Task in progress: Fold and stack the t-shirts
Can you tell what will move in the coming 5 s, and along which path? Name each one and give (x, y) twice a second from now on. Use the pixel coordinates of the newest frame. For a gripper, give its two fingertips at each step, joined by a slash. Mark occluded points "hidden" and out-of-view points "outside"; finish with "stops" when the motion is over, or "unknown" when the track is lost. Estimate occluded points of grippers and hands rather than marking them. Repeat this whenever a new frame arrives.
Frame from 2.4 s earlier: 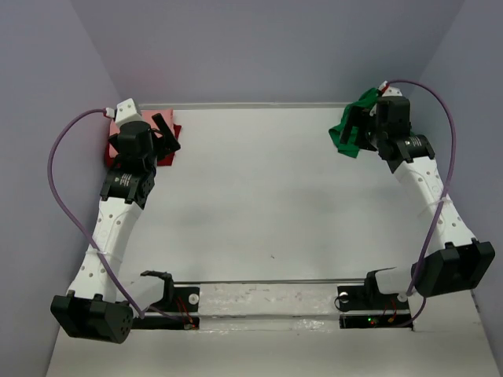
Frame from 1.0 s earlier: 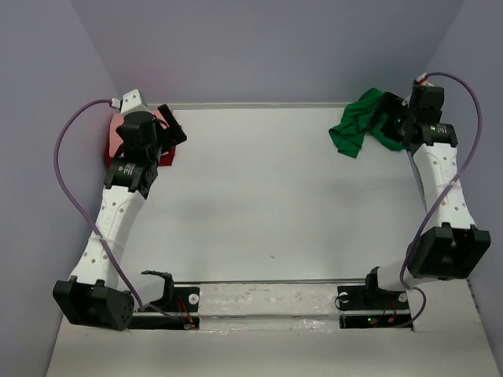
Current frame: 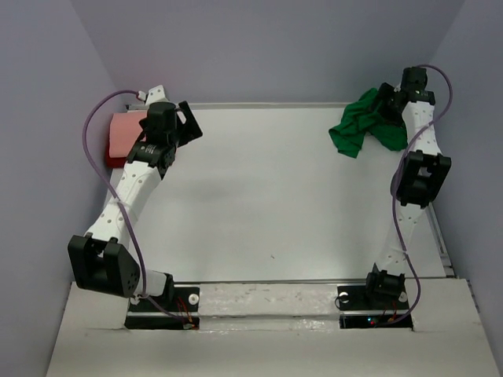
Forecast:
green t-shirt: (366, 126) (366, 126) (366, 126) (360, 128) (323, 142) (253, 181) (228, 229) stops
robot's left gripper: (170, 136)/(195, 126) (180, 128)/(204, 119) (191, 128)/(215, 121) (214, 137)/(231, 133) (215, 138)/(230, 135) (171, 130)/(190, 123) (171, 136)/(191, 129) (194, 150)/(203, 148) (199, 162)/(206, 160) (203, 172)/(212, 170) (209, 186)/(218, 183)
robot's right gripper: (368, 113)/(384, 122) (359, 124)/(372, 132) (365, 126)/(365, 126) (351, 118)/(351, 118) (309, 105)/(309, 105) (257, 148)/(257, 148) (261, 158)/(290, 150) (279, 188)/(300, 187) (263, 185)/(281, 185) (257, 169)/(275, 169) (265, 135)/(286, 136)

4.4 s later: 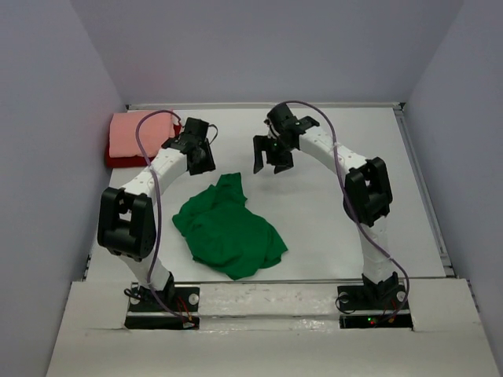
green t-shirt: (228, 229) (230, 228) (232, 227) (237, 220) (222, 191) (200, 165) (195, 170) (210, 176) (242, 182) stops
robot's left gripper: (203, 171)/(211, 169) (209, 181)/(218, 178) (210, 194)/(210, 194) (233, 147)/(233, 147) (166, 99)/(166, 99) (156, 59)/(156, 59) (114, 56)/(114, 56) (300, 130)/(303, 130) (262, 125)/(291, 129) (181, 110)/(209, 101) (155, 125)/(179, 113)
robot's right gripper: (256, 172)/(274, 172) (264, 146)/(285, 147) (275, 125)/(297, 127) (293, 162)/(313, 164) (320, 175)/(320, 175) (320, 173)/(320, 173) (320, 170)/(320, 170) (321, 162)/(321, 162) (308, 159)/(310, 159) (303, 156)/(306, 156) (293, 152)/(304, 154)

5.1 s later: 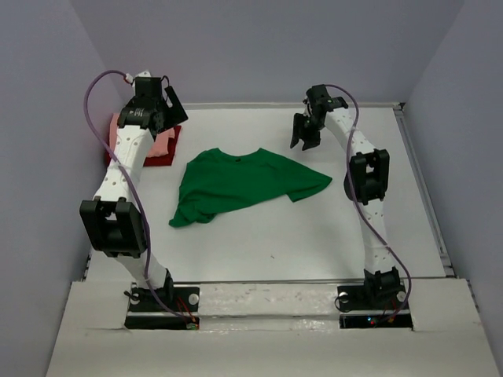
green t-shirt: (242, 182) (242, 182) (242, 184) (273, 184) (289, 195) stops
robot's left gripper: (157, 129)/(181, 117) (164, 128)/(188, 116) (167, 126)/(190, 115) (175, 130)/(199, 120) (187, 136)/(212, 129) (184, 145)/(210, 139) (185, 144)/(210, 137) (189, 142)/(214, 135) (191, 140)/(215, 134) (198, 146)/(222, 140) (198, 146)/(222, 140)
robot's right gripper: (291, 148)/(302, 150) (283, 165)/(293, 166) (287, 172)/(287, 172) (328, 175)/(328, 175) (345, 197)/(345, 197) (332, 186)/(346, 194) (304, 145)/(319, 149) (280, 154)/(293, 156) (286, 157)/(300, 159) (286, 146)/(301, 146) (280, 157)/(293, 157)

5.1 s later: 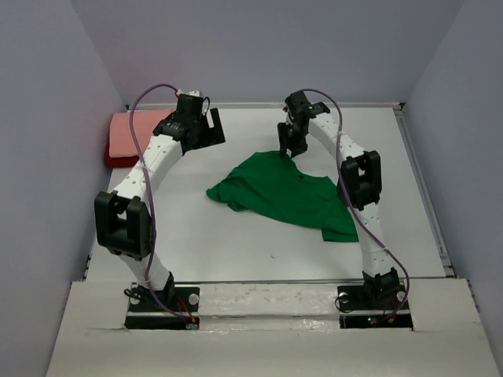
green t-shirt: (289, 195) (289, 195) (297, 192) (286, 190) (275, 188) (268, 188) (281, 193) (295, 197) (345, 171) (379, 139) (295, 178)
robot's left gripper: (198, 145)/(222, 140) (196, 146)/(221, 140) (176, 134)/(203, 125) (168, 149)/(195, 140) (165, 161)/(192, 152) (166, 163)/(193, 154) (168, 162)/(195, 153) (171, 165)/(198, 156) (173, 164)/(200, 156) stops
robot's right gripper: (281, 157)/(291, 157) (285, 160)/(285, 160) (297, 147)/(297, 147) (271, 134)/(271, 134) (243, 181)/(243, 181) (315, 82)/(315, 82) (305, 80)/(305, 80) (323, 75)/(323, 75) (436, 55)/(436, 55) (305, 80)/(305, 80) (354, 82)/(354, 82)

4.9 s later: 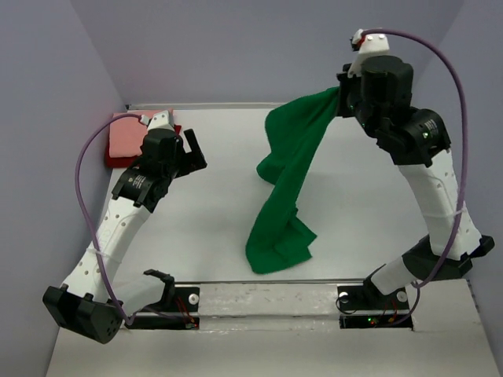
green t-shirt: (289, 181) (317, 166) (329, 156) (312, 154) (241, 183) (249, 189) (266, 188) (252, 190) (269, 176) (336, 145) (338, 145)
robot's left gripper: (175, 163)/(202, 155) (174, 163)/(201, 156) (174, 163)/(201, 156) (173, 163)/(201, 155) (174, 162)/(201, 155) (164, 157)/(193, 146) (131, 141)/(161, 123) (138, 150)/(169, 134) (147, 150)/(178, 135) (146, 150)/(177, 136) (166, 154)/(197, 145)
robot's right gripper: (340, 89)/(340, 89) (366, 81)/(366, 81) (367, 75)/(367, 75) (328, 76)/(328, 76) (217, 135)/(217, 135) (262, 96)/(262, 96) (271, 90)/(271, 90) (217, 120)/(217, 120) (317, 74)/(317, 74) (315, 108)/(338, 103) (318, 109)/(343, 104)

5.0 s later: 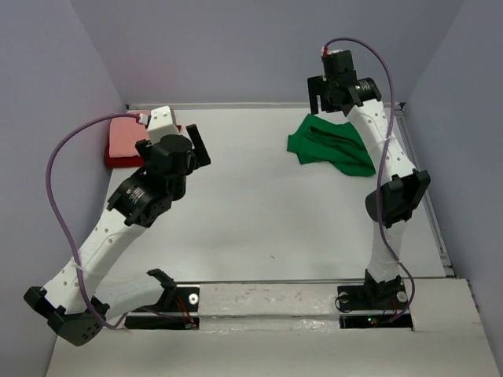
green t-shirt: (338, 145) (338, 145) (338, 145) (338, 145) (338, 145) (338, 145) (338, 145) (325, 148) (257, 160) (222, 153) (251, 148)
robot's left gripper: (169, 154)/(200, 145) (229, 142)/(253, 141) (255, 132)/(274, 128) (281, 146)/(293, 141) (291, 147)/(301, 140) (276, 142)/(290, 137) (291, 147)/(303, 142) (293, 154)/(293, 154) (247, 123)/(247, 123) (244, 112)/(244, 112) (230, 70)/(230, 70)
robot's right gripper: (320, 108)/(344, 104) (331, 121)/(340, 122) (338, 117)/(353, 121) (346, 103)/(363, 108) (344, 107)/(361, 111) (343, 108)/(360, 113) (344, 107)/(360, 112) (344, 108)/(361, 113) (341, 124)/(358, 128) (330, 128)/(347, 131) (319, 133)/(336, 135)

